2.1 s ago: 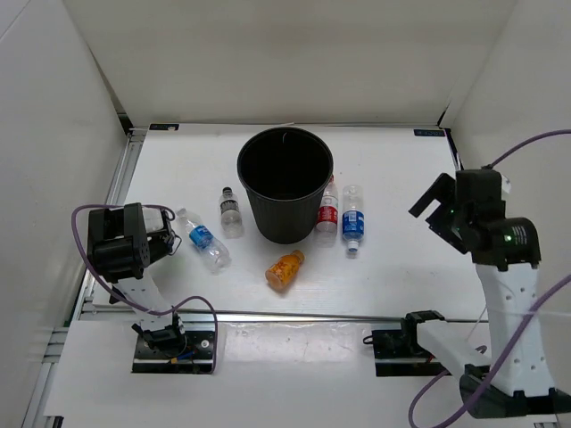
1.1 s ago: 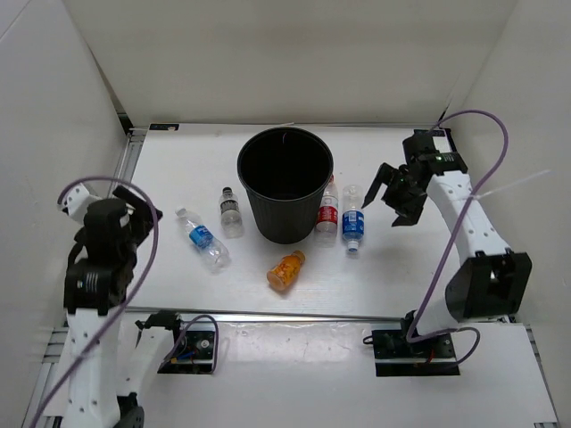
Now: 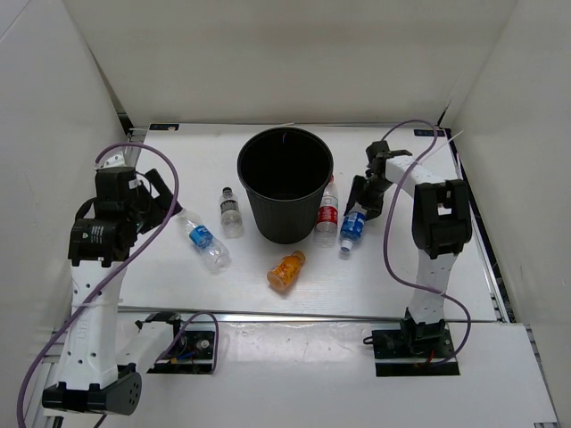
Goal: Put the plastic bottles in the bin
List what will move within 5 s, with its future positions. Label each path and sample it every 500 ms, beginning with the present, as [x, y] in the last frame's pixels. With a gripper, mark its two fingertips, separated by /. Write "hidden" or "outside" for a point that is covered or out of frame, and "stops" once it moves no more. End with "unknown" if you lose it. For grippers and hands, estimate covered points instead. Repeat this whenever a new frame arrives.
clear bottle with dark blue label: [354, 222] [370, 187] [331, 113] [288, 168] [270, 188] [270, 188] [270, 188] [270, 188] [270, 189] [277, 192] [292, 190]
clear bottle with light blue label: [203, 239] [203, 239] [203, 239] [203, 239] [204, 239] [204, 238] [196, 220] [208, 138] [256, 122] [288, 166] [299, 178]
robot's left gripper: [145, 220]/[176, 203] [150, 215]/[180, 198] [157, 212]/[185, 194] [163, 233]/[185, 210] [186, 237]/[202, 213] [192, 245]/[212, 225] [187, 232]/[201, 220] [182, 110]/[198, 94] [261, 118]/[284, 109] [230, 130]/[264, 122] [191, 207]/[223, 194]
robot's right gripper: [348, 216]/[363, 222] [385, 159]/[399, 170] [309, 100]/[323, 103] [290, 126]/[320, 129] [333, 146]/[364, 149] [331, 164]/[363, 167] [330, 166]/[362, 170] [333, 168]/[365, 172] [363, 167]/[397, 177] [363, 194]/[388, 213] [332, 197]/[353, 214]

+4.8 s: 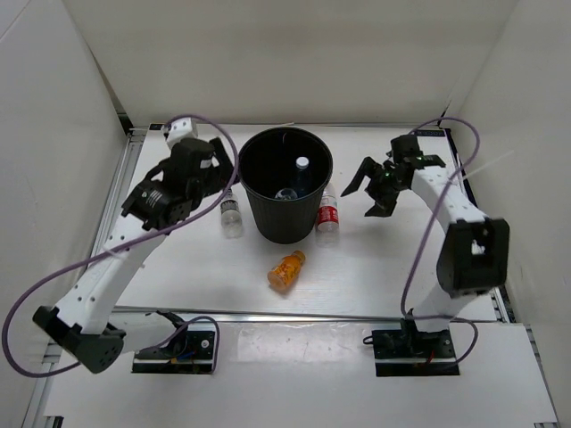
clear bottle with dark blue label: [286, 194] [300, 185] stops
clear bottle with red label: [327, 211] [327, 211] [348, 192] [380, 163] [340, 101] [277, 145] [274, 178] stops
small clear bottle with black label: [230, 212] [230, 212] [230, 212] [230, 212] [230, 212] [230, 212] [230, 212] [230, 212] [229, 213] [214, 204] [190, 176]
robot's left gripper: [200, 181]/[232, 169] [190, 210]/[222, 197] [187, 213]/[220, 200] [181, 210]/[212, 197] [183, 206]/[213, 194] [186, 209]/[216, 198] [189, 214]/[217, 203] [200, 209]/[224, 196] [215, 208]/[237, 196] [219, 214]/[233, 206] [184, 182]/[197, 169]
robot's right gripper: [343, 195]/[365, 214] [319, 196]/[340, 211] [322, 208]/[336, 217] [363, 201]/[376, 213] [342, 79]/[352, 91] [258, 122]/[282, 122] [302, 117]/[334, 120] [338, 135]/[372, 138] [340, 142]/[373, 145] stops

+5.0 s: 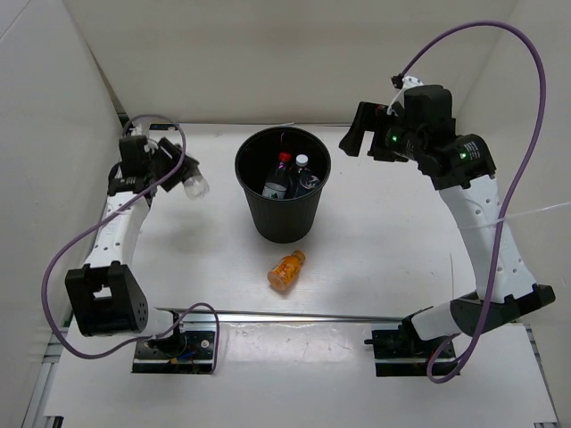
small clear bottle with black label: [188, 174] [247, 105] hidden hidden hidden hidden hidden hidden hidden hidden hidden
orange bottle: [285, 270] [285, 270] [285, 270] [285, 270] [285, 270] [283, 268] [280, 246] [277, 189] [268, 126] [271, 182] [271, 189]
robot's left gripper: [185, 175]/[197, 162] [238, 102]/[253, 94] [261, 133]/[284, 123] [208, 145]/[235, 134] [172, 204]/[201, 189] [162, 207]/[194, 193] [159, 213]/[192, 199] [152, 212]/[184, 197] [155, 214]/[187, 198] [158, 216]/[190, 201] [145, 238]/[176, 219]
robot's right gripper: [341, 144]/[375, 148] [345, 165]/[377, 170] [351, 181]/[383, 188] [340, 241]/[359, 265] [301, 252]/[319, 277] [274, 247]/[290, 271] [279, 260]/[290, 277] [277, 230]/[292, 245] [262, 108]/[283, 114] [264, 145]/[297, 148] [321, 158]/[350, 169]

